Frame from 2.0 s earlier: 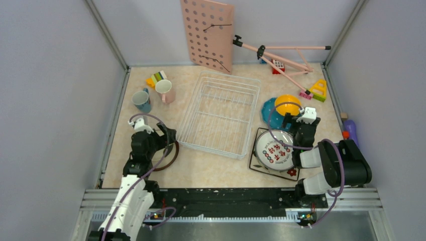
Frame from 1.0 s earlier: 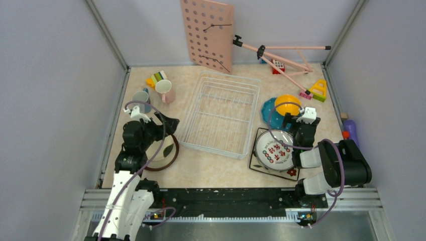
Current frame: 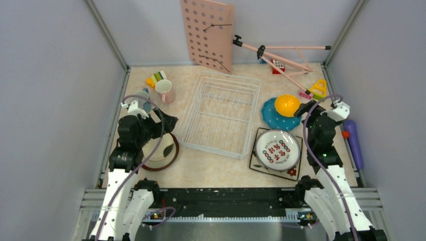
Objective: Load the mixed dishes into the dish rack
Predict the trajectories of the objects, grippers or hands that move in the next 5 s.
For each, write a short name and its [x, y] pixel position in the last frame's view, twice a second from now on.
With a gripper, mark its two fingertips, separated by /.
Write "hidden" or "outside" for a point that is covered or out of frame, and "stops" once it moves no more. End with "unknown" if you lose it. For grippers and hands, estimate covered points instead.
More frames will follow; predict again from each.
yellow bowl: [288, 106] [288, 106] [288, 106] [287, 106] [286, 106] [292, 100] [280, 99] [263, 105] [244, 113] [235, 115] [233, 118]
robot's left gripper: [162, 124]/[176, 118] [163, 125]/[178, 119] [164, 125]/[179, 120] [165, 125]/[181, 121] [165, 124]/[180, 120] [169, 118]/[183, 115] [196, 109]/[212, 119] [216, 102]/[224, 123] [228, 108]/[228, 129] [231, 119]/[229, 132] [231, 128]/[231, 129]
robot's right gripper: [303, 104]/[320, 116] [288, 109]/[299, 121] [292, 110]/[298, 122] [291, 112]/[294, 120] [291, 115]/[291, 115] [297, 112]/[297, 113] [292, 106]/[292, 107] [267, 112]/[268, 113] [256, 116]/[256, 117] [246, 118]/[247, 119] [238, 111]/[252, 116]

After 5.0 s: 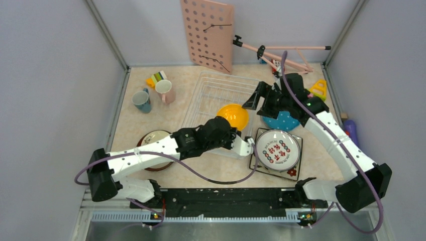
yellow bowl: [233, 118] [223, 110] [212, 99] [209, 95] [209, 91] [210, 90] [210, 90] [209, 89] [211, 93] [221, 95] [226, 110]
robot's left gripper: [231, 129]/[231, 130] [229, 127]/[229, 128] [217, 106]/[218, 107] [211, 91]/[211, 91] [209, 84]/[208, 84] [209, 85]/[208, 84] [210, 85]/[209, 85] [209, 83]/[208, 83] [217, 95]/[213, 89] [204, 107]/[209, 98] [184, 117]/[196, 109]
robot's right gripper: [243, 106]/[257, 112] [266, 95]/[280, 102] [257, 106]/[271, 106] [240, 116]/[254, 110] [229, 97]/[241, 102] [226, 83]/[231, 97] [220, 84]/[224, 99] [219, 86]/[221, 95] [221, 90]/[224, 99] [232, 93]/[238, 101] [231, 113]/[240, 116]

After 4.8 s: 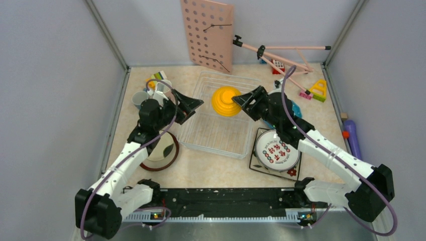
yellow bowl: [227, 101] [223, 124] [220, 136] [220, 136] [224, 131] [230, 134] [238, 141] [240, 143] stops
robot's left gripper: [195, 111]/[203, 101] [181, 119]/[195, 113] [178, 126]/[193, 121] [179, 130]/[194, 125] [179, 130]/[194, 125] [178, 130]/[193, 125] stops
robot's right gripper: [234, 99]/[241, 106] [229, 119]/[238, 120] [222, 134]/[229, 132] [222, 135]/[230, 133] [224, 122]/[231, 122] [230, 129]/[238, 127] [229, 133]/[245, 128] [230, 130]/[244, 126] [247, 108]/[267, 106] [283, 117]/[302, 124] [287, 122]/[302, 133]

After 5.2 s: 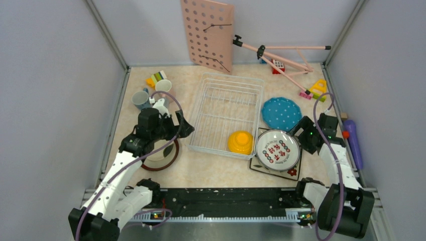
white plate with red pattern: [277, 150] [275, 151] [270, 152] [272, 153] [273, 154] [273, 151] [279, 141] stops
robot's left gripper: [178, 131]/[193, 129] [179, 131]/[194, 129] [179, 132]/[195, 129] [180, 132]/[195, 130] [180, 132]/[195, 130] [180, 132]/[195, 130] [183, 130]/[198, 129] [232, 131]/[240, 150] [267, 148]/[267, 169] [279, 150]/[280, 168] [281, 156]/[281, 156]
robot's right gripper: [288, 133]/[300, 145] [287, 137]/[298, 148] [289, 145]/[291, 147] [287, 144]/[296, 155] [282, 150]/[295, 165] [287, 163]/[287, 164] [297, 148]/[297, 149] [294, 149]/[295, 149] [293, 149]/[293, 149] [292, 148]/[292, 148] [295, 133]/[305, 146]

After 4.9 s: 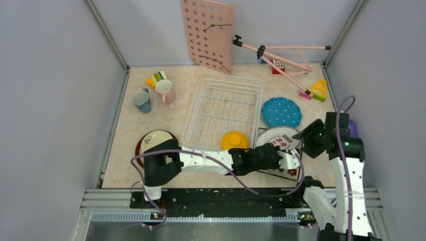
white plate with red pattern: [278, 142] [283, 120] [266, 98] [259, 94] [255, 97] [254, 100] stops
robot's left gripper: [280, 155]/[280, 155] [289, 138]/[289, 138] [264, 93]/[264, 93] [254, 89]/[254, 89] [255, 98]/[255, 98] [251, 94]/[267, 94] [237, 93]/[254, 97] [200, 110]/[219, 115] [196, 122]/[213, 130] [202, 125]/[216, 136] [207, 127]/[219, 140]
robot's right gripper: [294, 137]/[301, 148] [318, 114]/[330, 132] [315, 120]/[326, 137] [313, 121]/[323, 138] [312, 121]/[322, 137] [309, 122]/[321, 140] [290, 125]/[302, 138] [291, 123]/[304, 137] [291, 123]/[303, 136] [291, 120]/[302, 132] [291, 117]/[301, 128]

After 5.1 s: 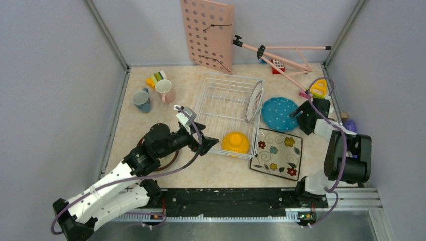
blue dotted plate: [281, 114] [281, 114] [281, 114] [283, 116] [284, 120] [283, 122] [283, 121] [283, 126] [283, 124] [283, 126] [280, 134]
robot's left gripper: [206, 127]/[218, 139] [207, 127]/[219, 140] [208, 128]/[220, 141] [209, 123]/[221, 136] [217, 118]/[228, 134] [252, 116]/[258, 140] [275, 124]/[276, 147] [285, 129]/[282, 149] [286, 135]/[284, 151] [286, 140]/[286, 142] [283, 147]/[283, 150]
robot's right gripper: [291, 116]/[301, 127] [291, 121]/[299, 131] [289, 122]/[296, 132] [290, 130]/[290, 130] [296, 132]/[296, 132] [295, 134]/[295, 134] [295, 133]/[295, 133] [295, 137]/[296, 138] [295, 138]/[295, 139] [294, 134]/[298, 141] [314, 107]/[326, 126]

